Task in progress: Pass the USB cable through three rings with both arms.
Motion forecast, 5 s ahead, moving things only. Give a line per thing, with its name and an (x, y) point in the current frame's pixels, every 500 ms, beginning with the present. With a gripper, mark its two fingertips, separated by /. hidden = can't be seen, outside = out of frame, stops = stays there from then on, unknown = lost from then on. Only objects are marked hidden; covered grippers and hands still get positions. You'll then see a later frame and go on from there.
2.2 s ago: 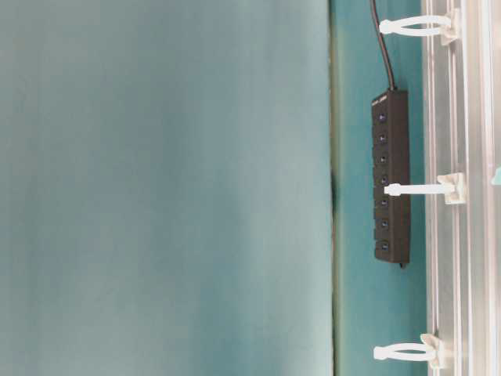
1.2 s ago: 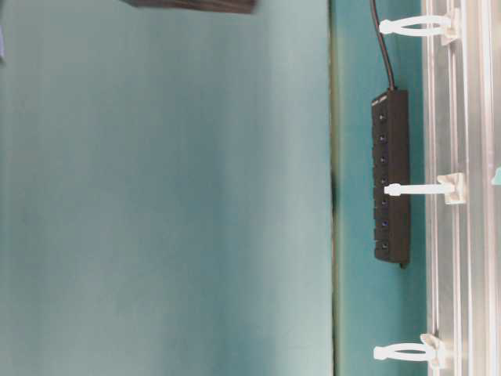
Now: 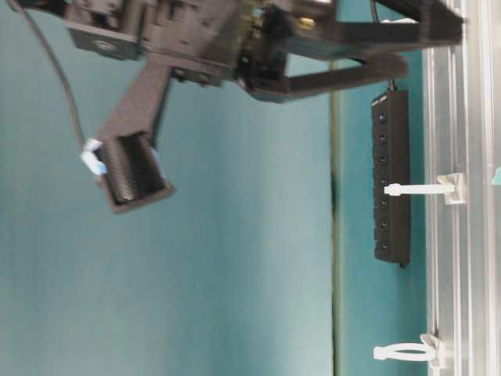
right gripper: (464, 28)/(407, 66) (498, 42)/(430, 78) (475, 62)/(464, 73) (481, 75)/(468, 86) (499, 41)/(474, 75) (499, 40)/(499, 71) (499, 50)/(499, 74) (499, 57)/(499, 67) (482, 16)/(480, 24) (405, 0)/(395, 0) (412, 0)/(402, 0)

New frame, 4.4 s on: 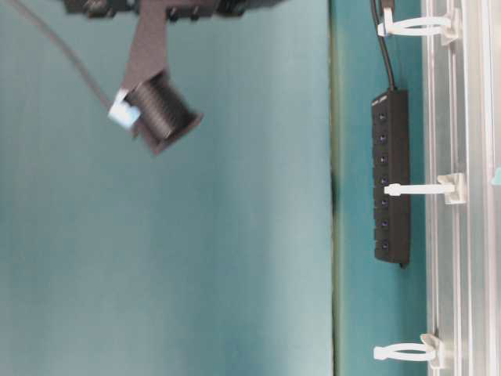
black USB cable: (387, 11) hidden hidden (416, 5) (418, 15) (418, 31) (419, 29) (418, 30) (411, 38) stops
right gripper: (403, 0)/(393, 0) (411, 0)/(401, 0) (418, 0)/(409, 0) (432, 0)/(422, 0) (434, 0)/(426, 0) (435, 0)/(427, 0) (437, 0)/(429, 0) (437, 0)/(430, 1) (435, 0)/(427, 2) stops
left gripper: outside outside outside outside outside (254, 367)/(247, 363) (284, 235)/(277, 231) (319, 142)/(311, 138) (360, 112)/(351, 107) (389, 76)/(380, 72) (411, 39)/(400, 38)

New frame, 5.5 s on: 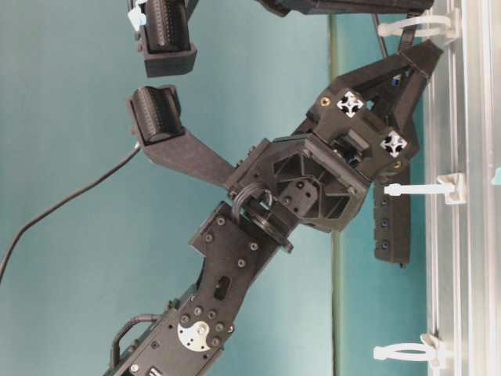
black USB cable: (407, 39) (407, 39) (412, 40) (417, 42) (422, 43) (407, 45) (391, 47) (376, 49) (373, 54) (371, 60) (390, 75)
right gripper: (433, 2)/(426, 5) (433, 2)/(426, 5) (431, 1)/(421, 4) (429, 1)/(415, 3) (427, 0)/(410, 2) (410, 24)/(391, 29) (393, 49)/(372, 57) (375, 74)/(353, 84) (373, 78)/(357, 86) (371, 81)/(362, 88) (397, 93)/(389, 99)
left gripper: (438, 46)/(416, 52) (438, 44)/(417, 50) (438, 56)/(421, 59) (438, 68)/(425, 68) (438, 81)/(429, 77) (405, 91)/(396, 86) (371, 102)/(362, 96) (337, 113)/(329, 105) (335, 124)/(326, 118) (332, 136)/(324, 130) (322, 208)/(305, 203)

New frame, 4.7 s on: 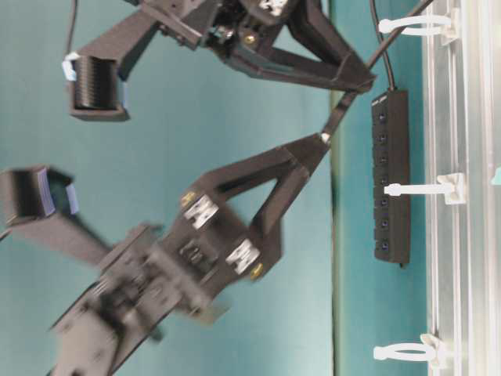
black USB cable: (369, 65) (406, 81) (422, 78) (428, 83) (433, 88) (420, 93) (413, 97) (415, 102) (417, 106) (419, 110) (420, 114)
right gripper: (375, 81)/(367, 87) (413, 103)/(404, 107) (433, 90)/(425, 95) (441, 97)/(434, 102) (449, 103)/(442, 108) (434, 115)/(427, 120) (426, 125)/(420, 130) (429, 133)/(422, 138) (432, 142)/(425, 147) (433, 153)/(426, 158) (434, 166)/(427, 172)
left gripper: (326, 142)/(318, 136) (319, 256)/(296, 252) (315, 279)/(293, 271) (328, 294)/(307, 287) (341, 309)/(321, 302) (343, 309)/(322, 303) (346, 306)/(326, 301) (352, 299)/(331, 294) (358, 292)/(337, 288) (382, 269)/(361, 267) (417, 237)/(397, 237)

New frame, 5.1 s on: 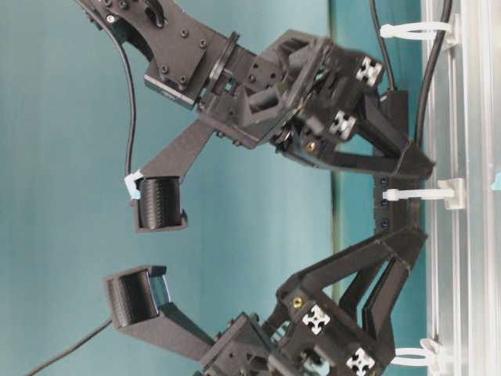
black USB cable: (420, 115) (420, 118) (420, 118) (424, 126) (432, 139) (440, 157) (431, 164) (427, 166) (429, 167) (432, 168) (427, 168)
right gripper: (434, 168)/(427, 174) (431, 175)/(424, 181) (432, 174)/(425, 180) (442, 155)/(428, 160) (440, 148)/(424, 151) (419, 173)/(412, 181) (381, 231)/(374, 232) (364, 275)/(355, 276) (368, 299)/(359, 305) (371, 302)/(362, 309) (383, 279)/(375, 284)
left gripper: (423, 232)/(403, 232) (431, 224)/(411, 223) (426, 227)/(412, 224) (426, 248)/(417, 243) (426, 281)/(418, 276) (424, 320)/(416, 311) (366, 327)/(357, 319) (339, 330)/(330, 321) (339, 330)/(330, 321) (338, 330)/(326, 321) (314, 359)/(300, 350)

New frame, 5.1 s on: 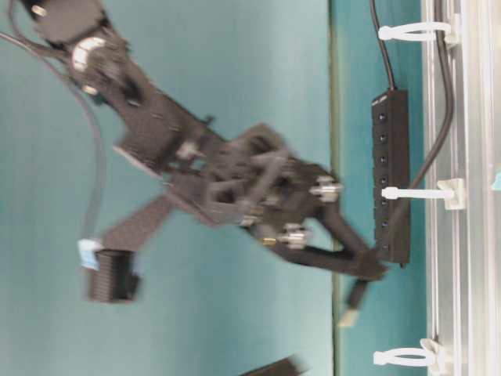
black USB cable: (425, 168) (436, 177) (436, 180) (435, 185) (434, 187) (434, 188) (435, 188) (436, 188) stops
right gripper: (387, 271)/(379, 276) (433, 296)/(426, 302) (433, 299)/(426, 305) (433, 314)/(426, 320) (427, 327)/(420, 333) (422, 349)/(415, 354) (425, 348)/(418, 353) (429, 344)/(421, 348) (442, 327)/(425, 326) (459, 311)/(428, 305) (444, 296)/(415, 293)

